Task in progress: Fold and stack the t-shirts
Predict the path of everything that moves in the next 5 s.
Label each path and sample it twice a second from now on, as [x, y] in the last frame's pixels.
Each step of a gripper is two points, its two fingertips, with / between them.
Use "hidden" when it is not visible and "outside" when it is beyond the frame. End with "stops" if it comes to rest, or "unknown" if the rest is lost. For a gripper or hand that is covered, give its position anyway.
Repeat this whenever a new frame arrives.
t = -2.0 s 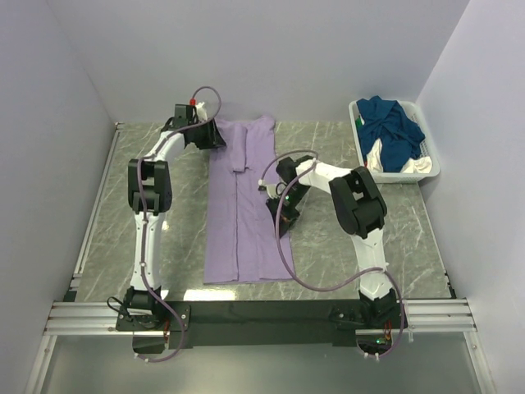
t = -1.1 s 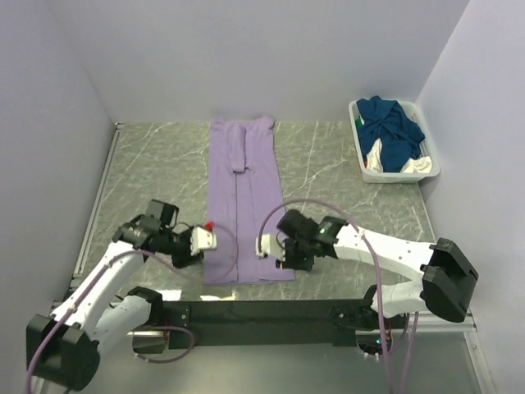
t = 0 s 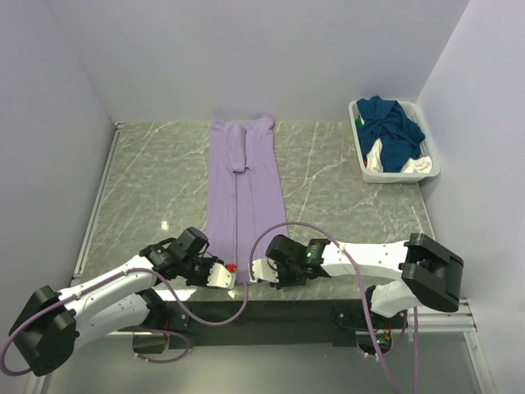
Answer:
purple t-shirt: [245, 204] [245, 204] [244, 193] [244, 183] [243, 175] [243, 172] [243, 172] [243, 172] [244, 175] [245, 181] [245, 181]
robot's left gripper: [214, 273]/[212, 281] [212, 273]/[212, 274] [212, 246]/[212, 247] [209, 211]/[209, 211] [209, 188]/[210, 189] [211, 176]/[211, 178] [199, 162]/[203, 172] [206, 185]/[212, 189] [213, 213]/[217, 213] [204, 217]/[209, 219] [206, 232]/[208, 246]
robot's right gripper: [290, 282]/[289, 278] [289, 278]/[289, 278] [290, 251]/[290, 251] [285, 212]/[285, 212] [280, 188]/[280, 188] [278, 177]/[278, 177] [284, 175]/[286, 168] [274, 198]/[276, 195] [277, 214]/[280, 213] [295, 229]/[299, 223] [283, 231]/[285, 219]

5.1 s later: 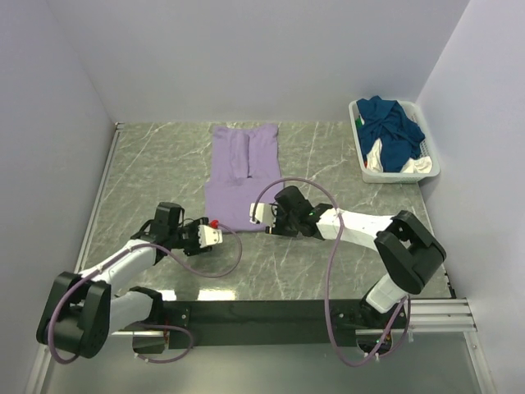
purple t-shirt: [245, 181] [245, 183] [245, 185] [244, 203] [244, 217] [243, 211] [242, 211] [239, 243] [239, 251] stops
robot's left gripper: [208, 231]/[210, 245] [211, 224]/[212, 231] [212, 229]/[212, 229] [206, 254]/[206, 254] [203, 251]/[203, 251] [204, 186]/[204, 186] [206, 191]/[206, 191] [202, 224]/[203, 225] [207, 207]/[211, 217] [231, 214]/[232, 226] [236, 224]/[236, 225]
robot's right gripper: [282, 229]/[283, 217] [281, 232]/[281, 222] [285, 231]/[285, 231] [290, 251]/[290, 251] [292, 240]/[292, 240] [283, 190]/[283, 190] [275, 185]/[275, 185] [279, 227]/[280, 225] [264, 194]/[266, 190] [243, 210]/[245, 209] [241, 219]/[241, 219]

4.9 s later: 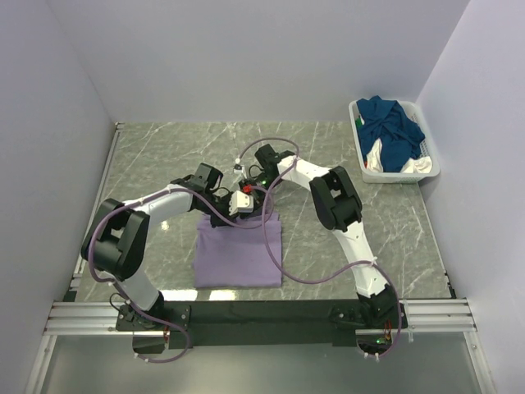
purple t-shirt: [239, 251] [239, 249] [235, 242] [234, 240] [234, 240] [234, 240] [234, 239] [237, 235] [239, 232] stops
robot's left gripper: [236, 223]/[236, 226] [235, 217]/[235, 217] [234, 206]/[234, 206] [234, 210]/[234, 210] [234, 211]/[234, 211] [233, 211]/[233, 211] [233, 211]/[233, 211] [230, 209]/[230, 209] [230, 209]/[230, 209] [222, 201]/[223, 205] [207, 201]/[210, 206]
robot's right gripper: [241, 218]/[242, 218] [240, 222]/[241, 222] [241, 223]/[241, 223] [265, 204]/[267, 203] [274, 213]/[278, 212] [272, 215]/[276, 214] [272, 213]/[272, 213] [274, 206]/[274, 206] [270, 193]/[270, 193] [268, 196]/[268, 196] [267, 190]/[267, 190]

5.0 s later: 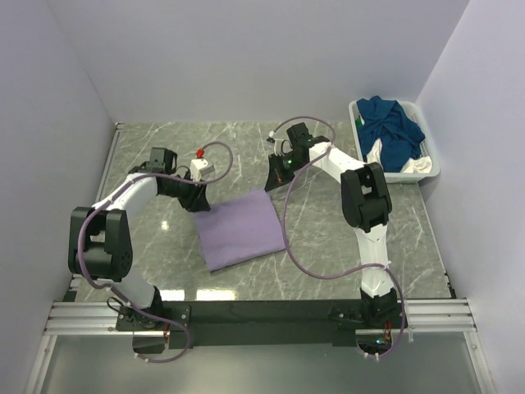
purple t-shirt: [240, 231] [240, 231] [240, 231] [238, 230] [235, 224] [230, 216] [229, 208] [229, 207] [229, 203] stops
robot's left gripper: [207, 204]/[210, 209] [201, 209]/[205, 213] [201, 210]/[203, 212] [203, 202]/[203, 202] [198, 199]/[198, 199] [201, 193]/[201, 193] [192, 169]/[200, 174] [212, 177]/[216, 176] [217, 177]/[219, 174] [221, 182]/[225, 180] [224, 201]/[227, 197]
robot's right gripper: [266, 190]/[266, 190] [261, 189]/[261, 189] [262, 191]/[262, 191] [269, 212]/[269, 212] [267, 189]/[267, 189] [267, 193]/[267, 193] [268, 177]/[274, 176] [245, 180]/[247, 181] [250, 172]/[253, 173] [241, 187]/[244, 189] [245, 200]/[247, 202]

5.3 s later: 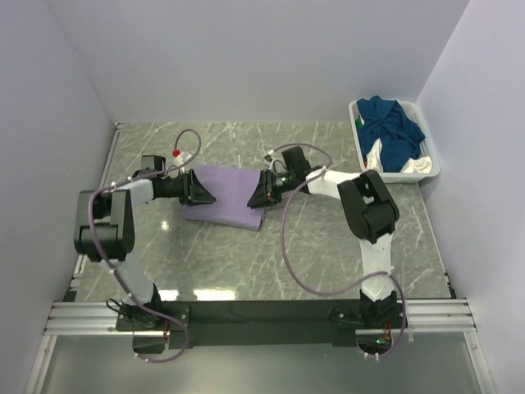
purple t-shirt: [226, 198] [226, 198] [226, 198] [226, 198] [219, 192] [206, 182] [196, 178] [197, 181] [208, 185] [206, 180] [181, 164]
robot's left gripper: [213, 202]/[216, 200] [212, 219]/[214, 215] [192, 217]/[194, 214] [211, 177]/[225, 182] [225, 209]/[240, 211] [199, 193]/[213, 191] [166, 179]/[177, 173] [197, 196]/[209, 190] [211, 175]/[227, 177] [210, 185]/[225, 187] [166, 162]/[180, 161]
robot's right gripper: [248, 206]/[250, 208] [235, 226]/[238, 228] [246, 226]/[249, 228] [274, 195]/[282, 193] [286, 196]/[297, 195] [292, 194]/[303, 194] [294, 197]/[305, 197] [294, 196]/[305, 197] [294, 196]/[305, 197] [296, 196]/[307, 196] [300, 195]/[312, 196]

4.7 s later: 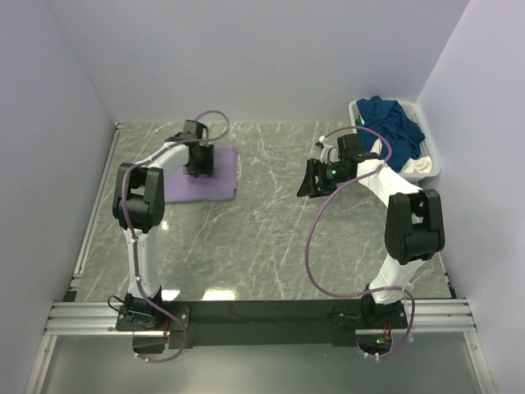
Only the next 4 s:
purple t-shirt: [200, 175] [164, 155] [157, 154] [157, 154] [157, 154] [157, 151] [158, 146] stops
robot's left gripper: [196, 175]/[210, 175] [156, 155]/[171, 156] [147, 148]/[164, 153] [137, 165]/[157, 169] [130, 190]/[149, 190] [129, 175]/[148, 174] [133, 170]/[152, 167] [134, 170]/[154, 166] [126, 144]/[154, 144]
robot's right gripper: [298, 195]/[309, 196] [301, 195]/[312, 196] [301, 196]/[313, 197] [302, 195]/[313, 196] [302, 194]/[313, 195] [302, 195]/[314, 196] [302, 196]/[314, 197] [302, 195]/[314, 196] [310, 183]/[326, 180]

